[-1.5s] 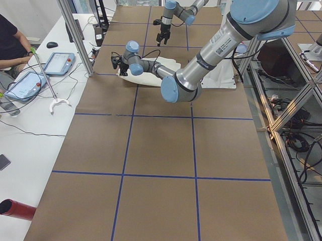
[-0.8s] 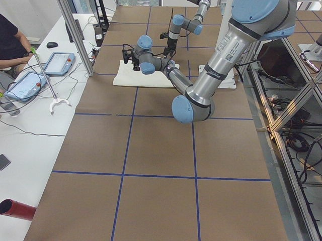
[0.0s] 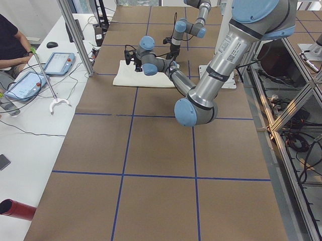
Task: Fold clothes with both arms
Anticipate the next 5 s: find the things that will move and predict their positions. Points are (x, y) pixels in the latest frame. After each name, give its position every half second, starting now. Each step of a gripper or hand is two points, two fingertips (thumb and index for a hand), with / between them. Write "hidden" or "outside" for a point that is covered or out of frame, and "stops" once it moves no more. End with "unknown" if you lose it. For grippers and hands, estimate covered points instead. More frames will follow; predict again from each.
cream shirt: (147, 73) (147, 73) (147, 73) (147, 73) (148, 72) (149, 72) (149, 72) (150, 72) (154, 71) (158, 71) (160, 71)
hand on the right: (30, 52)/(33, 54) (31, 51)/(34, 53) (32, 50)/(34, 52) (32, 49)/(35, 51) (34, 48)/(38, 49) stops
robot's left gripper: (136, 71)/(135, 65) (136, 70)/(135, 65) (136, 70)/(135, 64) (138, 71)/(136, 65) (159, 77)/(157, 71) (175, 82)/(172, 78) (180, 86)/(177, 81) (182, 86)/(180, 82) (177, 82)/(177, 82) (182, 77)/(182, 77) (193, 65)/(193, 65)
robot's right gripper: (168, 64)/(174, 61) (170, 66)/(176, 62) (172, 65)/(174, 64) (173, 63)/(173, 63) (174, 60)/(174, 60) (175, 60)/(175, 60) (175, 60)/(175, 60) (175, 60)/(175, 60) (175, 60)/(175, 60) (176, 59)/(177, 58) (185, 51)/(185, 51)

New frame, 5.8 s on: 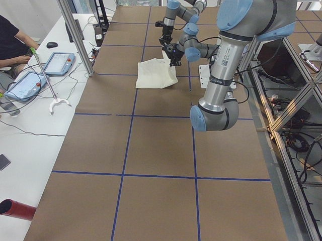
cream shirt: (158, 72) (154, 73) (151, 74) (150, 73) (149, 72) (148, 72) (149, 72) stops
robot's left gripper: (170, 66)/(170, 66) (151, 71)/(151, 71) (138, 76)/(138, 76) (130, 76)/(130, 73) (141, 82)/(141, 82) (151, 84)/(151, 84) (159, 81)/(159, 81) (165, 80)/(165, 80) (168, 80)/(168, 80) (173, 78)/(173, 78) (163, 70)/(163, 70)
robot's right gripper: (163, 51)/(163, 51) (151, 56)/(151, 56) (143, 63)/(143, 62) (142, 63)/(142, 63) (141, 63)/(141, 63) (141, 62)/(141, 62) (140, 62)/(140, 62) (140, 62)/(140, 62) (140, 62)/(141, 62) (138, 61)/(141, 60) (135, 54)/(142, 51)

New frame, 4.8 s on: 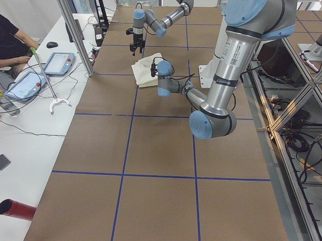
robot's left gripper: (169, 73)/(169, 73) (157, 69)/(157, 69) (156, 74)/(156, 74) (161, 78)/(161, 78) (165, 80)/(165, 80) (168, 83)/(168, 83) (157, 91)/(157, 91) (142, 113)/(143, 112) (133, 129)/(136, 124) (130, 140)/(137, 128) (131, 145)/(140, 131)
robot's right gripper: (134, 56)/(141, 54) (137, 51)/(144, 49) (139, 51)/(145, 48) (139, 51)/(146, 48) (139, 50)/(146, 47) (141, 46)/(148, 44) (144, 37)/(149, 33) (150, 21)/(150, 17) (154, 10)/(153, 5) (155, 7)/(155, 2) (155, 7)/(155, 2)

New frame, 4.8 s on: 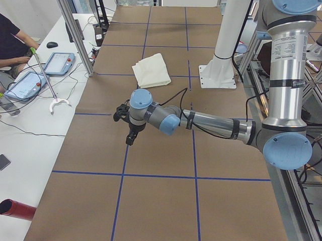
robot's left gripper: (131, 143)/(139, 130) (132, 147)/(140, 133) (130, 158)/(138, 144) (132, 158)/(138, 143) (136, 154)/(141, 138) (138, 151)/(143, 135) (138, 147)/(144, 131) (139, 147)/(144, 131) (139, 150)/(146, 134) stops

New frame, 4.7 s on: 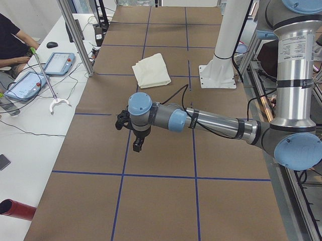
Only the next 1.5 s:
hand on the left: (28, 57)/(31, 58) (29, 53)/(32, 58) (29, 50)/(33, 58) (29, 46)/(34, 58)

